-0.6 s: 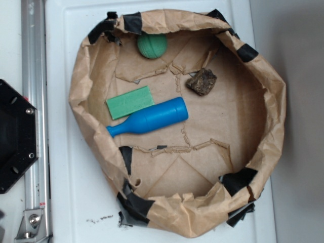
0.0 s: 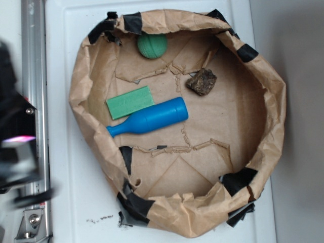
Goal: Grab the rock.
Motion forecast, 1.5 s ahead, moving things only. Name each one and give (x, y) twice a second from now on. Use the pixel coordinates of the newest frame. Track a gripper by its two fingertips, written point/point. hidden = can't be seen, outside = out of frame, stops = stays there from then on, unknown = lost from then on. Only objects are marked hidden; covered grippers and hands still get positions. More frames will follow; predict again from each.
black robot gripper: outside (142, 79)/(136, 110) (166, 76)/(173, 101) (190, 73)/(210, 93)

